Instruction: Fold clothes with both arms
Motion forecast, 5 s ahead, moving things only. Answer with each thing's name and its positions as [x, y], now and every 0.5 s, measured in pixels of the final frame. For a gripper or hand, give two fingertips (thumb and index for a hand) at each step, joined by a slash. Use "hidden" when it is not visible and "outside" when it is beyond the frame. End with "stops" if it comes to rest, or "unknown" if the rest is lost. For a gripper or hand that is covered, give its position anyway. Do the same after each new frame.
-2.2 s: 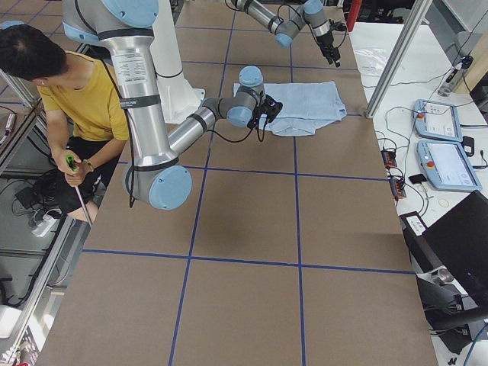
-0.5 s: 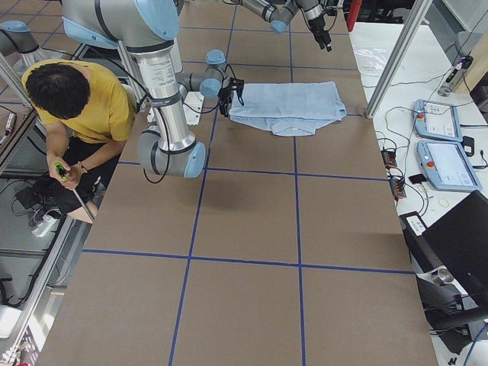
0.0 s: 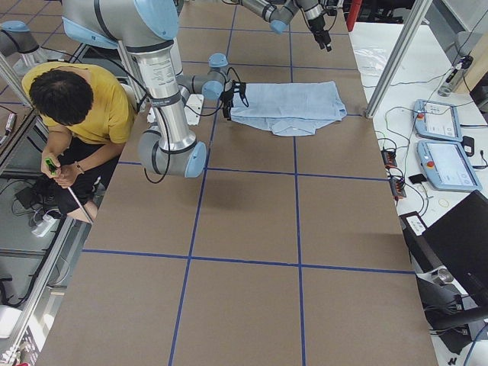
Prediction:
robot's right gripper: [232, 108]/[230, 120] [240, 112]/[239, 124] [247, 119]/[247, 131] [240, 126]/[239, 139] [242, 118]/[241, 131] [256, 112]/[256, 124] [265, 118]/[266, 130] [264, 129]/[266, 141] [262, 122]/[260, 135] [253, 107]/[243, 118] [246, 104]/[233, 113]

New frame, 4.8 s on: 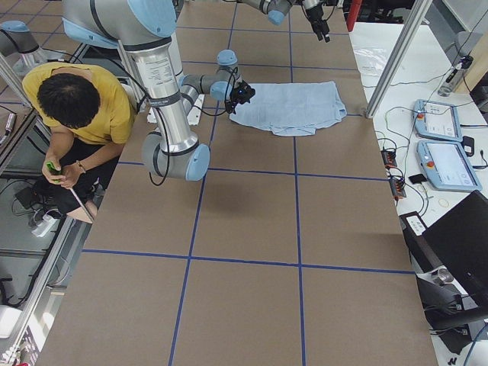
green-handled grabber stick: [79, 199] [79, 195] [79, 195] [78, 195] [78, 196] [78, 196] [78, 197] [78, 197] [78, 197] [77, 201] [75, 208]
hand on the left: [60, 169]/[60, 180] [53, 166]/[55, 176] [54, 167]/[54, 177] [55, 168]/[53, 178] [56, 169]/[53, 179] [55, 169]/[52, 178] [54, 169]/[52, 178] [55, 169]/[52, 179] [55, 170]/[52, 180] [59, 168]/[56, 177] [66, 161]/[65, 170]
robot's left gripper: [321, 41]/[328, 43] [321, 41]/[327, 43] [321, 41]/[327, 43] [321, 41]/[327, 43] [321, 41]/[327, 43] [321, 40]/[327, 42] [318, 41]/[324, 42] [288, 55]/[294, 56] [258, 77]/[264, 80] [244, 83]/[250, 87] [240, 82]/[245, 88]
robot's right gripper: [248, 103]/[235, 113] [246, 106]/[232, 115] [246, 111]/[233, 119] [246, 113]/[233, 121] [244, 116]/[235, 122] [240, 118]/[240, 119] [242, 116]/[242, 116] stops

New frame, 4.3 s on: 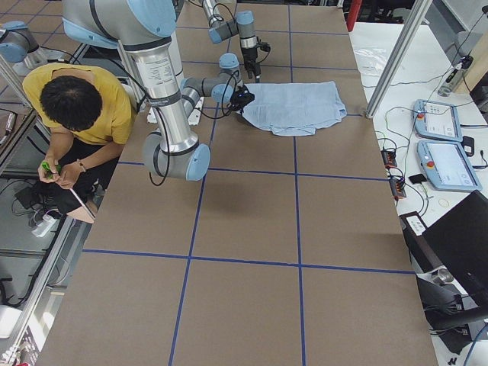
light blue shirt: [291, 108] [291, 108] [291, 108] [291, 108] [295, 107] [298, 107] [301, 106] [305, 107] [309, 108] stops
green-handled grabber stick: [78, 197] [76, 205] [74, 212] [72, 219] [74, 210] [76, 201] [78, 193] [78, 193] [78, 194] stops
hand on the left: [56, 171]/[52, 181] [62, 164]/[61, 173] [69, 158]/[70, 166] [76, 151]/[79, 159] [71, 155]/[72, 164] [65, 160]/[65, 169] [59, 165]/[57, 174] [56, 166]/[53, 174] [53, 167]/[48, 173] [57, 163]/[53, 170] [61, 165]/[57, 173]
hand on the right: [58, 179]/[65, 189] [63, 182]/[69, 191] [68, 185]/[72, 193] [72, 188]/[76, 194] [73, 188]/[77, 195] [74, 188]/[78, 196] [75, 188]/[78, 197] [72, 189]/[76, 198] [69, 190]/[73, 199] [62, 187]/[65, 194] [65, 187]/[67, 194]
robot's left gripper: [249, 82]/[255, 86] [241, 82]/[247, 87] [238, 83]/[243, 89] [237, 86]/[241, 90] [239, 88]/[240, 89] [247, 81]/[247, 81] [276, 67]/[276, 67] [298, 73]/[298, 73] [314, 78]/[314, 78] [319, 79]/[319, 79] [321, 79]/[322, 79]
robot's right gripper: [242, 113]/[242, 113] [242, 113]/[242, 113] [242, 113]/[241, 113] [242, 112]/[241, 112] [242, 112]/[241, 112] [244, 107]/[244, 107] [267, 99]/[267, 99] [296, 99]/[296, 99] [311, 107]/[311, 107] [316, 111]/[316, 111] [321, 113]/[320, 113]

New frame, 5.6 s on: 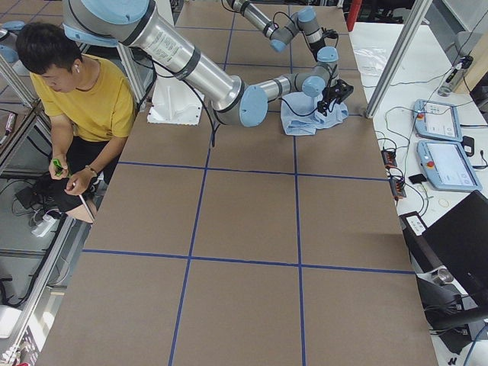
green-handled grabber stick: [82, 199] [75, 200] [69, 201] [66, 209] [66, 221] [66, 233] stops
hand on the left: [66, 169]/[61, 178] [58, 171]/[53, 181] [51, 173]/[45, 184] outside outside outside outside outside [40, 200]/[37, 208] stops
hand on the right: [68, 186]/[71, 194] [58, 187]/[61, 195] [48, 187]/[51, 196] outside outside outside outside outside [47, 219]/[51, 227] stops
robot's left gripper: [323, 70]/[330, 73] [322, 53]/[327, 55] [313, 30]/[313, 33] [309, 2]/[305, 7] outside outside stops
robot's right gripper: [337, 105]/[326, 115] [338, 107]/[327, 120] [327, 134]/[319, 149] [308, 166]/[304, 186] [290, 198]/[289, 222] [278, 200]/[279, 224] [275, 195]/[276, 220] [276, 193]/[278, 217] [278, 191]/[280, 215] [280, 189]/[283, 213] [281, 190]/[284, 213]

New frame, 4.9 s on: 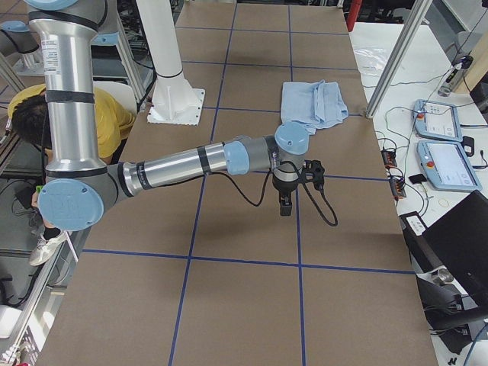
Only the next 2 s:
green-handled grabber stick: [66, 233] [66, 233] [60, 238] [50, 246] [41, 253]
hand on the left: [40, 198]/[37, 207] [40, 199]/[37, 209] [41, 195]/[38, 203] [42, 187]/[38, 195] [43, 180]/[38, 188]
robot's right gripper: [281, 190]/[284, 213] [281, 193]/[283, 217] [280, 197]/[283, 220] [280, 199]/[281, 223] [278, 203]/[279, 227]

